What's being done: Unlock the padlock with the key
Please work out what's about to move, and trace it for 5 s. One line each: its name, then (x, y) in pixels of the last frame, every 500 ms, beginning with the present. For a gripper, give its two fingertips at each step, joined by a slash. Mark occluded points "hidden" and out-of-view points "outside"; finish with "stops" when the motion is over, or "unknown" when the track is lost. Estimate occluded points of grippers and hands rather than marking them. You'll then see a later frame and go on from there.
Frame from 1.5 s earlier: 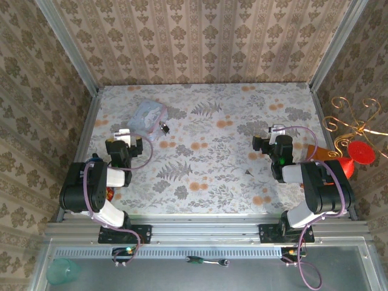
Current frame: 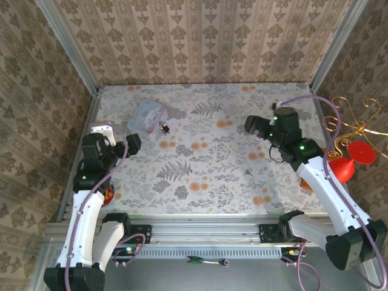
small metal key: (249, 173) hidden hidden hidden hidden hidden hidden hidden (191, 158) (184, 156) (181, 156)
robot's left gripper: (113, 140)/(135, 136) (121, 144)/(144, 143) (123, 143)/(147, 145) (123, 143)/(147, 145) (123, 143)/(147, 145) (122, 143)/(147, 145) (124, 144)/(148, 145) (142, 143)/(161, 146) (163, 146)/(176, 144) (175, 148)/(185, 147) (180, 149)/(187, 148)
robot's right gripper: (252, 120)/(273, 126) (226, 160)/(247, 156) (240, 173)/(254, 171) (246, 173)/(256, 173) (245, 172)/(253, 173) (247, 170)/(250, 171) (238, 162)/(238, 162) (203, 148)/(204, 148) (194, 162)/(194, 161) (186, 160)/(186, 159) (182, 162)/(183, 162)

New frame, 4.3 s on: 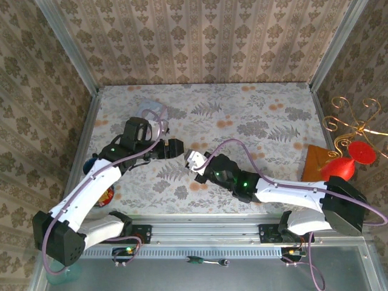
small metal key: (186, 155) (182, 156) (180, 156) (179, 153) (176, 143) (186, 133) (195, 128) (196, 127) (195, 130) (194, 135) (192, 140)
robot's left gripper: (173, 149)/(184, 148) (178, 148)/(187, 148) (181, 152)/(186, 152) (183, 151)/(183, 151) (170, 139)/(170, 139) (184, 129)/(184, 129) (195, 125)/(195, 125) (194, 121)/(195, 121) (195, 121)/(195, 121) (197, 121)/(197, 121) (186, 131)/(193, 132)
robot's right gripper: (188, 159)/(188, 159) (184, 162)/(184, 161) (182, 161)/(182, 160) (182, 159)/(183, 159) (193, 140)/(202, 136) (198, 134)/(203, 136) (198, 131)/(199, 133) (196, 131)/(197, 133) (196, 130)/(196, 131) (194, 132)/(194, 132) (192, 138)/(192, 138)

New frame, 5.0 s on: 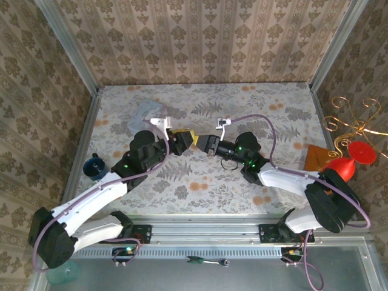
small metal key: (192, 140) (190, 148) (191, 145) (192, 141) (193, 138) (195, 138) (201, 141) (213, 147) (224, 153) (226, 156) (226, 157)
light blue box with pink trim: (148, 120) (148, 120) (148, 120) (148, 120) (148, 120) (148, 120) (148, 120) (148, 120) (148, 120) (145, 118) (140, 116)
robot's left gripper: (187, 131)/(193, 131) (180, 132)/(187, 133) (190, 139)/(193, 140) (192, 138)/(192, 138) (193, 133)/(193, 133) (195, 133)/(195, 133) (169, 128)/(176, 126) (159, 138)/(169, 134) (162, 136)/(173, 133) (158, 129)/(171, 125) (151, 131)/(163, 126)
robot's right gripper: (192, 138)/(192, 138) (192, 148)/(192, 148) (191, 149)/(192, 149) (193, 145)/(193, 145) (195, 139)/(196, 139) (196, 138)/(197, 138) (205, 137)/(206, 137) (218, 141)/(218, 141) (226, 151)/(227, 151) (227, 156)/(228, 156) (227, 158)/(228, 157)

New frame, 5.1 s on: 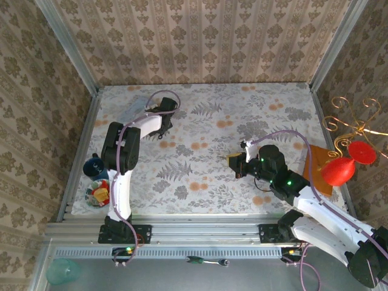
light blue box with pink trim: (139, 116) (139, 117) (139, 118) (148, 122) (184, 131) (198, 141) (199, 141) (199, 141) (199, 139) stops
robot's left gripper: (151, 129)/(162, 125) (149, 129)/(155, 125) (151, 129)/(154, 127) (163, 136)/(165, 135) (192, 151)/(194, 150) (198, 165)/(206, 166) (191, 164)/(202, 165) (195, 159)/(205, 161) (198, 156)/(205, 156) (200, 155)/(204, 155) (202, 154)/(204, 154)

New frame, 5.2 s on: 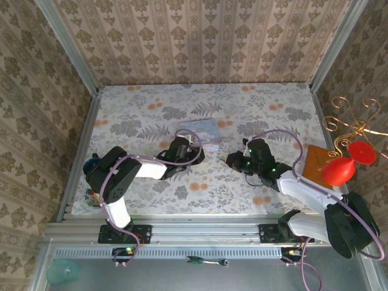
small metal key: (224, 161) (219, 159) (219, 158) (216, 155) (215, 154) stops
robot's left gripper: (202, 153)/(204, 153) (204, 153)/(205, 152) (206, 150)/(207, 149) (204, 144)/(205, 143) (204, 144)/(205, 142) (204, 147)/(205, 145) (204, 148)/(205, 146) (205, 147)/(206, 146) stops
robot's right gripper: (226, 160)/(227, 160) (222, 156)/(222, 156) (220, 156)/(220, 157) (218, 154)/(218, 155) stops

